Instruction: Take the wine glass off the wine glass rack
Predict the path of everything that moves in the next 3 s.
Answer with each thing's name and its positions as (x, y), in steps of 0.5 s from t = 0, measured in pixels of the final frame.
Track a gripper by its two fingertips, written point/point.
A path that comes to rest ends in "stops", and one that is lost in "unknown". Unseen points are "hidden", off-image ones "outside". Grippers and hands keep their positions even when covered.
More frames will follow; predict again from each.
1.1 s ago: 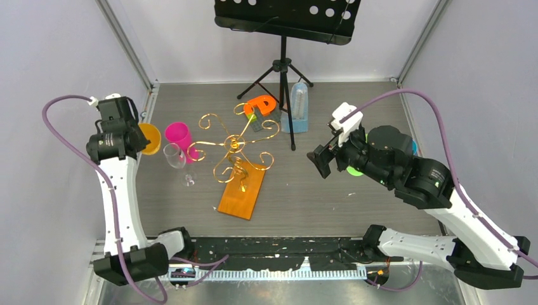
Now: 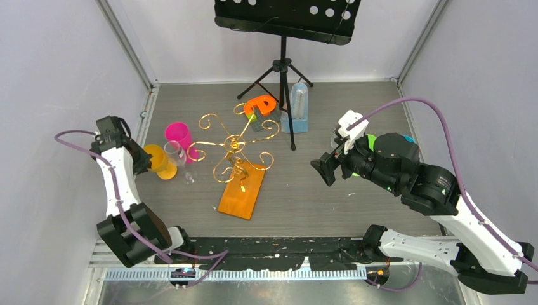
robot's left gripper: (149, 169)/(149, 169) (151, 172)/(152, 170) (139, 177)/(154, 160) (124, 173)/(143, 150) (124, 149)/(149, 130) (147, 133)/(178, 126) (188, 135)/(213, 149)
robot's right gripper: (313, 162)/(335, 140) (312, 163)/(333, 141) (311, 164)/(332, 143) (313, 165)/(334, 144) (314, 163)/(336, 143) (321, 157)/(347, 142) (353, 149)/(384, 143)

